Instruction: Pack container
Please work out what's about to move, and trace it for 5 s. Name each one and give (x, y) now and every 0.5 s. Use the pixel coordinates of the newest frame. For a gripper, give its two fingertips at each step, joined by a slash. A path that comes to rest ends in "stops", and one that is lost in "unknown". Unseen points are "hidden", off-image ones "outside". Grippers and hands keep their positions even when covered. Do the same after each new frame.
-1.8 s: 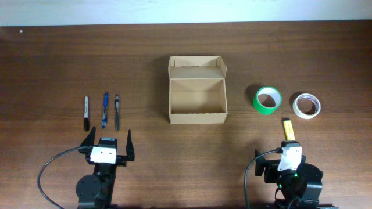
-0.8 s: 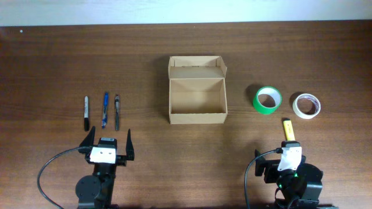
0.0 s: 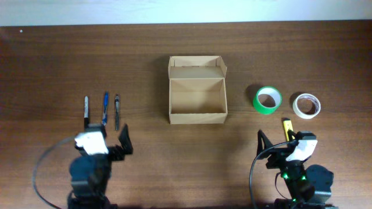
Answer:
green tape roll: (267, 100) (267, 100) (267, 100) (267, 100) (252, 84) (237, 69) (221, 61) (199, 82) (186, 96) (184, 99) (184, 100)
robot's left gripper: (96, 129)/(126, 127) (70, 73)/(102, 69) (80, 79)/(109, 75) stops
robot's right gripper: (261, 133)/(288, 132) (274, 91)/(306, 93) (272, 71)/(299, 77) (271, 90)/(292, 95) (270, 109)/(283, 112) (277, 100)/(278, 100) (216, 60)/(216, 60) (196, 83)/(196, 82) (192, 91)/(192, 91) (192, 98)/(197, 93) (286, 36)/(309, 30)

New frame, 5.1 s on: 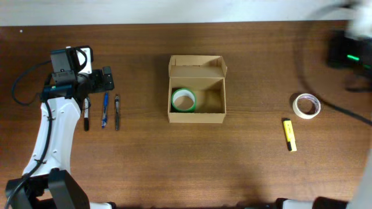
white tape roll: (306, 106) (306, 106) (306, 106) (306, 106) (307, 107) (286, 92) (211, 66) (196, 80) (181, 94) (185, 95) (185, 95)
robot's right gripper: (334, 42)/(361, 43) (332, 104)/(347, 115) (317, 105)/(329, 115) (310, 114)/(319, 121) (315, 117)/(315, 117) (311, 85)/(311, 85) (207, 65)/(208, 65) (194, 89)/(194, 89) (189, 86)/(189, 86) (191, 92)/(196, 86) (194, 86)/(204, 75)

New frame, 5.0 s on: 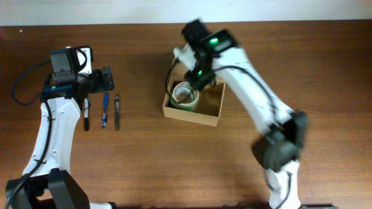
yellow highlighter: hidden (289, 135) (289, 135) (289, 135) (289, 135) (253, 103) (216, 72) (193, 92) (190, 100) (189, 107) (189, 111)
robot's right gripper: (194, 86)/(204, 75) (296, 58)/(322, 54) (290, 119)/(308, 123) (286, 132)/(303, 134) (288, 136)/(295, 136) (282, 117)/(283, 117) (216, 71)/(217, 70) (194, 93)/(194, 92) (191, 103)/(191, 102) (190, 113)/(190, 111) (190, 117)/(192, 109)

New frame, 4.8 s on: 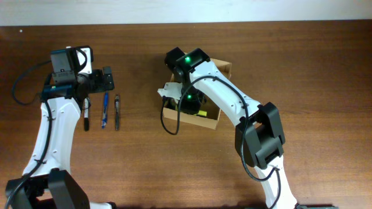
black-capped marker: (86, 113) (86, 113) (86, 113) (86, 113) (86, 113) (86, 113) (86, 113) (86, 113) (103, 86) (128, 58) (189, 91)
robot's left gripper: (81, 79)/(110, 76) (81, 79)/(110, 76) (82, 81)/(111, 78) (88, 106)/(116, 102) (41, 102)/(74, 96) (63, 114)/(87, 108) (80, 114)/(101, 111) (85, 115)/(97, 114) (92, 110)/(92, 110) (145, 56)/(145, 56) (186, 95)/(186, 95)
robot's right gripper: (189, 116)/(191, 109) (189, 105)/(193, 95) (293, 43)/(317, 41) (330, 57)/(360, 71) (323, 62)/(351, 75) stops

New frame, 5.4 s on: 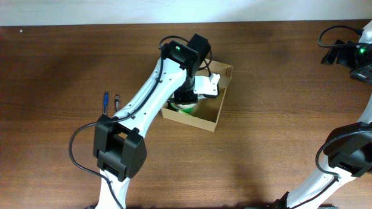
black-capped marker: (186, 99) (188, 104) (193, 109) hidden hidden hidden hidden hidden hidden hidden hidden
blue pen: (105, 110) (105, 110) (105, 110) (105, 110) (105, 110) (105, 110) (105, 110) (105, 110) (105, 110) (103, 97) (97, 67)
robot's left gripper: (188, 99)/(188, 100) (189, 105)/(189, 105) (193, 109)/(193, 109) (192, 111)/(190, 118) (182, 55)/(188, 74) (89, 95)/(105, 96) (97, 115)/(112, 115) (97, 115)/(109, 114) (96, 113)/(107, 113) (104, 114)/(108, 114) (98, 86)/(98, 86)

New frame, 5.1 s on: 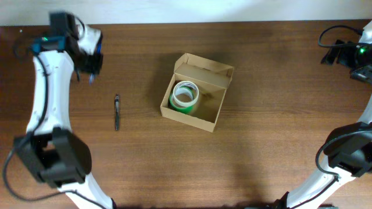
blue pen: (96, 60) hidden hidden hidden hidden (197, 117) stops
dark gray pen: (117, 112) hidden hidden (117, 112) (117, 112) (117, 112) (117, 112) (116, 112) (116, 104) (129, 77) (185, 100)
robot's left gripper: (97, 67)/(97, 67) (181, 87)/(181, 87) (187, 107)/(187, 107) (188, 110)/(186, 115) (181, 58)/(184, 71) (111, 86)/(123, 89) (104, 115)/(115, 113) (109, 114)/(119, 112) (116, 113)/(116, 113) (124, 49)/(124, 50) (196, 101)/(196, 101)

